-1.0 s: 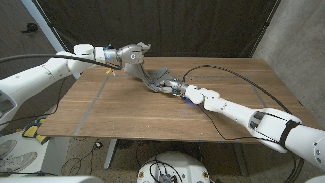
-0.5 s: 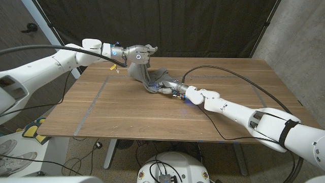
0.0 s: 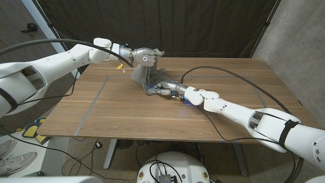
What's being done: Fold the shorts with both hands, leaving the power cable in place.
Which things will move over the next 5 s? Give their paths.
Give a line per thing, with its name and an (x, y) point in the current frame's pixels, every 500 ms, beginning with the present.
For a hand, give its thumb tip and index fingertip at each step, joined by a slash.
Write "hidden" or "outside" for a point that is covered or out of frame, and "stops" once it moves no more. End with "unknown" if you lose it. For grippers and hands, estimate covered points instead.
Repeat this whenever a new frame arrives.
gray shorts: (151, 78) (153, 79) (155, 79) (156, 80) (158, 81) stops
left robot hand: (158, 56)/(164, 52) (166, 62)/(172, 57) (170, 65)/(174, 60) (174, 68)/(178, 62) (177, 72)/(181, 64) (174, 69)/(181, 57) (170, 68)/(175, 55) (164, 66)/(168, 53) (157, 64)/(158, 50) (149, 62)/(146, 49) (141, 61)/(137, 50)
right robot hand: (156, 91)/(153, 87) (156, 91)/(152, 87) (156, 92)/(153, 88) (157, 92)/(153, 88) (158, 92)/(154, 88) (158, 91)/(154, 87) (160, 87)/(156, 82) (168, 84)/(165, 79) (175, 80)/(172, 75) (180, 73)/(177, 69) (185, 68)/(182, 63)

